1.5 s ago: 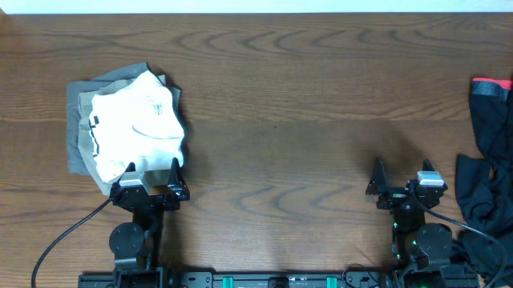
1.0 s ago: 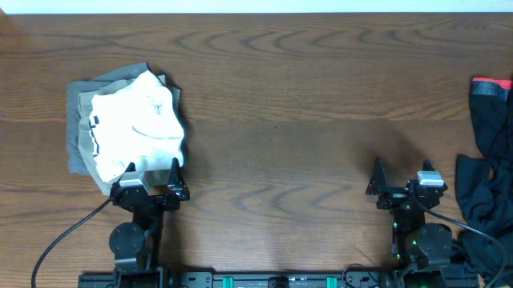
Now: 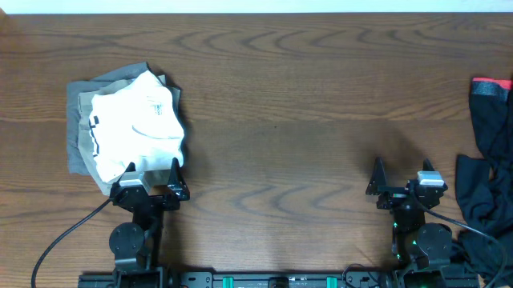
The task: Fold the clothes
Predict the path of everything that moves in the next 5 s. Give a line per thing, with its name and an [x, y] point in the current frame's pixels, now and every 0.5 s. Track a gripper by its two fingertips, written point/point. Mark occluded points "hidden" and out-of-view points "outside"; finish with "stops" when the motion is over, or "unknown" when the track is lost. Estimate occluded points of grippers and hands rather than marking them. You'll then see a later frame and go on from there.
dark leggings with red waistband: [490, 160] [490, 160] [490, 160] [490, 160] [490, 160] [490, 160] [490, 160] [490, 160] [489, 159] [486, 153] [483, 148]
robot's left gripper: [134, 165]/[174, 159] [133, 164]/[173, 159] [119, 107]/[165, 101] [158, 94]/[199, 89] [160, 95]/[201, 91] [167, 109]/[205, 102] [184, 111]/[221, 107] [186, 109]/[223, 105] [186, 102]/[223, 99] [168, 96]/[209, 92] [154, 100]/[198, 96]
robot's right gripper: [380, 159]/[423, 161] [379, 154]/[422, 152] [363, 131]/[404, 122] [352, 128]/[389, 129] [471, 74]/[504, 99] outside outside outside outside outside [289, 47]/[307, 41]

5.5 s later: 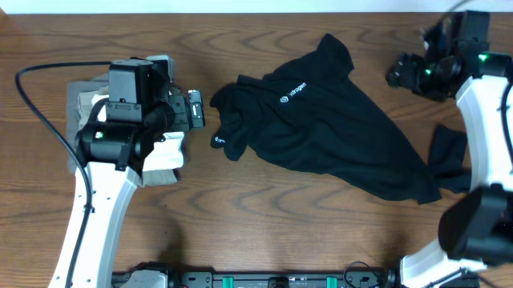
black t-shirt with white logo: [324, 126] [324, 126] [332, 111] [351, 93] stops
dark leggings with red waistband: [481, 146] [481, 146] [481, 146] [481, 146] [481, 146] [481, 146] [481, 146] [487, 154] [492, 161] stops
robot's left gripper: [156, 105]/[199, 101] [159, 106]/[201, 102] [159, 104]/[201, 99] [159, 103]/[201, 99] [160, 104]/[202, 99] [168, 106]/[210, 103] [202, 112]/[241, 115] [207, 117]/[246, 120] [213, 115]/[250, 120] [250, 123]/[282, 136] [267, 137]/[270, 138]
robot's right gripper: [387, 75]/[415, 85] [392, 128]/[410, 137] [407, 110]/[407, 110] [452, 68]/[464, 75] [459, 147]/[459, 147] outside [483, 129]/[483, 129] [465, 177]/[465, 177] outside [475, 109]/[484, 122] [432, 97]/[444, 107]

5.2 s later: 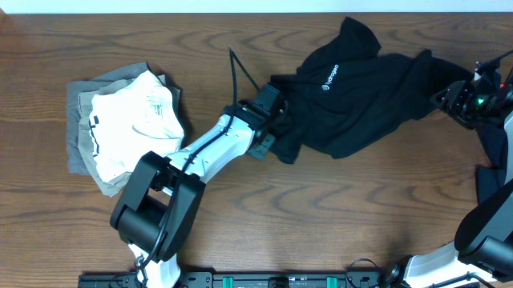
black t-shirt with white logo: [353, 94] [319, 100] [315, 100] [312, 100] [352, 109] [374, 132] [380, 144] [380, 144] [361, 136] [325, 121] [311, 118]
robot's left gripper: [250, 141]/[251, 141] [203, 89]/[204, 89] [214, 93]/[215, 93] [216, 97]/[217, 97] [185, 78]/[186, 78] [190, 86]/[195, 86] [283, 136]/[298, 145] [311, 133]/[327, 147] [292, 72]/[293, 73] [273, 37]/[274, 38] outside
robot's right gripper: [433, 98]/[445, 108] [417, 105]/[431, 114] [369, 129]/[392, 143] [366, 126]/[366, 126] [446, 83]/[446, 83] [458, 96]/[458, 96] [433, 95]/[457, 109] [432, 98]/[455, 112] [432, 99]/[454, 113] [398, 95]/[423, 104] [394, 97]/[419, 106]

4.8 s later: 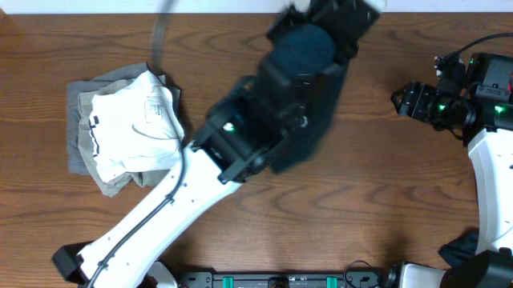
black t-shirt with white logo: [303, 112] [322, 128] [335, 133] [336, 127] [332, 120] [316, 122] [301, 123] [295, 124] [295, 124] [295, 124] [300, 122]
robot's left gripper: outside outside outside outside outside outside outside/[226, 6] outside/[226, 11] stops
robot's right gripper: [394, 96]/[420, 104] [393, 98]/[419, 107] [410, 99]/[435, 112] [475, 110]/[489, 132] [462, 106]/[479, 126] [429, 101]/[451, 117] [370, 146]/[392, 155] [359, 155]/[364, 157] [369, 99]/[374, 99] [334, 148]/[351, 146] [344, 122]/[344, 122]

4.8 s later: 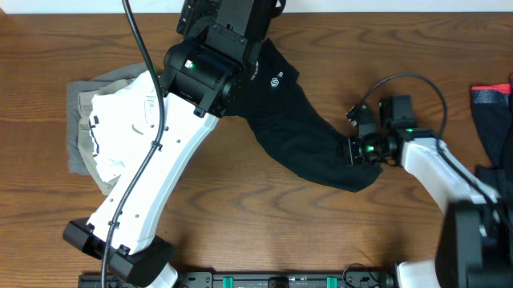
black t-shirt with white logo: [295, 124] [307, 118] [334, 121] [350, 125] [341, 128] [326, 131] [285, 148] [276, 150] stops
robot's left gripper: [189, 1]/[227, 14] [188, 5]/[226, 18] [198, 30]/[235, 42] [228, 83]/[257, 94] [260, 104]/[270, 108] [255, 126]/[255, 127] [229, 73]/[230, 73] [219, 62]/[231, 66] [223, 121]/[239, 126] [254, 163]/[268, 173] [253, 165]/[254, 165]
robot's right gripper: [340, 152]/[340, 152] [372, 87]/[372, 87] [437, 86]/[437, 86] [449, 107]/[469, 121] [440, 107]/[461, 123] [438, 106]/[456, 120] [431, 104]/[449, 118] [422, 102]/[440, 114] stops

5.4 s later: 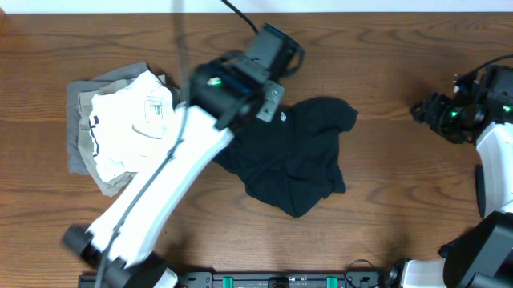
black t-shirt with white logo: [279, 146] [279, 146] [279, 146] [279, 146] [301, 142] [328, 136] [337, 134] [337, 134] [337, 134] [311, 130] [311, 130]
robot's left gripper: [251, 89]/[252, 89] [231, 76]/[241, 80] [269, 116]/[285, 128] [270, 131]/[271, 132] [210, 63]/[214, 64] [265, 73]/[286, 85] [322, 88]/[338, 107] [326, 102]/[332, 111] [299, 87]/[300, 87] [241, 66]/[242, 67] [235, 65]/[236, 66]
robot's right gripper: [413, 109]/[433, 122] [349, 147]/[373, 152] [328, 170]/[350, 171] [332, 180]/[332, 180] [409, 111]/[409, 111] [408, 117]/[424, 122] [410, 123]/[435, 134] [409, 128]/[433, 139] [411, 123]/[435, 134] [378, 137]/[401, 145] [352, 145]/[352, 145]

